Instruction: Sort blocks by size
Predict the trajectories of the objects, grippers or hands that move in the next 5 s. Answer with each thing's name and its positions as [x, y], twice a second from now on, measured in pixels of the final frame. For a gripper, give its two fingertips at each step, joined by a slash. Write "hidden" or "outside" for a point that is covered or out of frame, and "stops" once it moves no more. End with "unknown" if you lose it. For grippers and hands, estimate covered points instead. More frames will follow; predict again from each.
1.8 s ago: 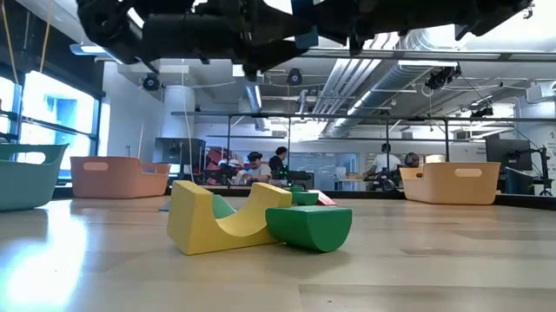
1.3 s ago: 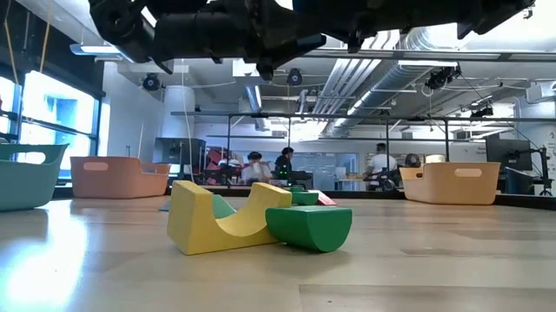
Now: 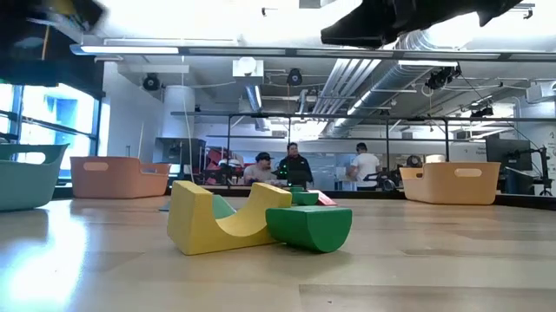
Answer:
robot's left gripper: outside outside outside [131, 81]/[144, 69] [175, 133]/[194, 132] [208, 150]/[222, 148] [232, 148]/[238, 149] [218, 151]/[225, 151] [175, 143]/[181, 143] [177, 177]/[195, 174] [179, 183]/[193, 183]
robot's right gripper: [323, 32]/[323, 38] [325, 40]/[324, 44] [325, 40]/[324, 44] [324, 73]/[319, 75] [294, 104]/[294, 106] [298, 102]/[301, 105] [308, 123]/[310, 125] [308, 146]/[312, 149] [297, 136]/[298, 141] [290, 123]/[292, 129] [290, 123]/[293, 129]

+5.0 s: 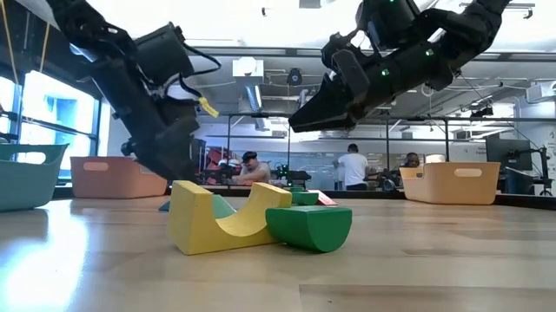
small red block: hidden hidden hidden [191, 142] [173, 120] hidden hidden hidden hidden hidden hidden
robot's left gripper: [179, 183]/[193, 183] [169, 185]/[184, 189] [175, 191]/[193, 192] [189, 194]/[195, 195] [157, 128]/[163, 130] [130, 162]/[137, 166] [128, 159]/[139, 165] [163, 122]/[175, 125] [201, 102]/[212, 104] [206, 99]/[216, 101] [213, 94]/[222, 95]
robot's right gripper: [290, 123]/[293, 129] [292, 127]/[295, 133] [292, 128]/[295, 133] [292, 127]/[295, 133] [292, 127]/[295, 133] [292, 127]/[295, 133] [299, 122]/[301, 127] [333, 124]/[338, 125] [322, 163]/[327, 164] [315, 193]/[329, 195] [316, 204]/[329, 204]

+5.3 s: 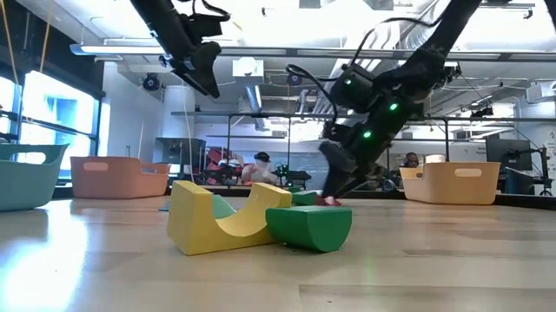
red wedge block: [326, 200] [355, 199] [353, 200] [368, 179] [403, 138] hidden hidden hidden hidden hidden hidden
robot's left gripper: [208, 94]/[217, 96] [201, 87]/[211, 91] [185, 100]/[196, 106] [187, 97]/[199, 103] [188, 95]/[199, 102] [196, 90]/[206, 98] [198, 92]/[207, 98] [199, 94]/[209, 99] [220, 84]/[230, 86] [222, 83]/[231, 85] [220, 93]/[230, 96]
robot's right gripper: [327, 202]/[336, 202] [361, 176]/[371, 175] [347, 213]/[365, 211] [332, 177]/[338, 176] [412, 154]/[421, 153] [428, 188]/[439, 186] [410, 164]/[431, 158] [367, 163]/[383, 163] [356, 174]/[373, 175] [405, 166]/[401, 171] outside

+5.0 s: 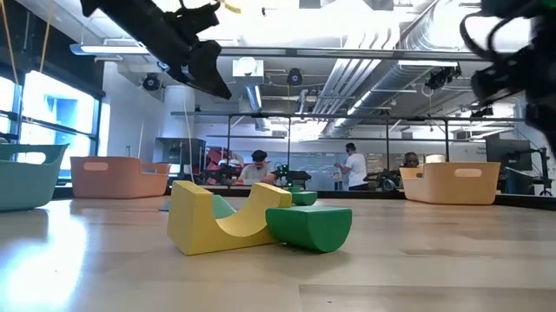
red block: hidden hidden hidden [479, 167] [352, 62] [349, 59] [346, 56] [328, 60] [288, 75] [157, 132] hidden
robot's left gripper: [220, 93]/[230, 96] [228, 88]/[237, 90] [229, 87]/[237, 90] [257, 96]/[262, 98] [337, 42]/[340, 54] [354, 52]/[357, 67] [356, 54]/[358, 65] [340, 62]/[345, 72] [283, 77]/[287, 85] [151, 136]/[158, 140] [130, 160]/[136, 165]
robot's right gripper: outside outside outside [453, 165]/[449, 171] [345, 58]/[339, 69] [344, 54]/[338, 66] [344, 60]/[338, 71] [346, 82]/[343, 103] [359, 108]/[362, 123] stops

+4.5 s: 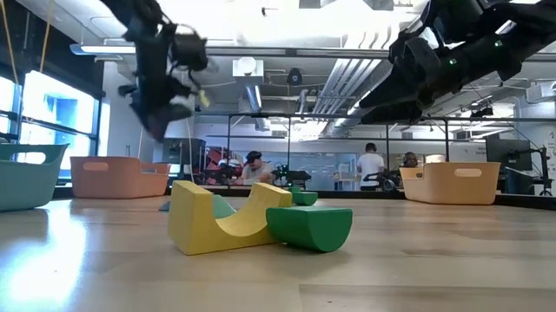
yellow arch block: [228, 219] [228, 219] [228, 219] [228, 219] [228, 219] [228, 219] [228, 219] [229, 225] [252, 226] [171, 208] hidden
green half-cylinder block: [309, 228] [309, 228] [309, 228] [309, 228] [309, 228] [309, 228] [309, 228] [314, 229] [357, 234] [364, 235] [364, 235]
robot's left gripper: [151, 136]/[158, 140] [130, 160]/[136, 165] [124, 158]/[135, 169] [170, 125]/[182, 130] [187, 137]/[204, 133] [213, 136]/[196, 129] [219, 147]/[171, 156] [254, 156]/[183, 179] [280, 227]/[238, 248] [255, 235]/[243, 238] [228, 120]/[228, 120]
robot's right gripper: [360, 107]/[361, 121] [361, 109]/[361, 121] [353, 102]/[356, 113] [353, 100]/[356, 112] [354, 95]/[355, 109] [354, 93]/[355, 108] [354, 103]/[356, 118] [359, 119]/[358, 138] [373, 117]/[364, 135] stops

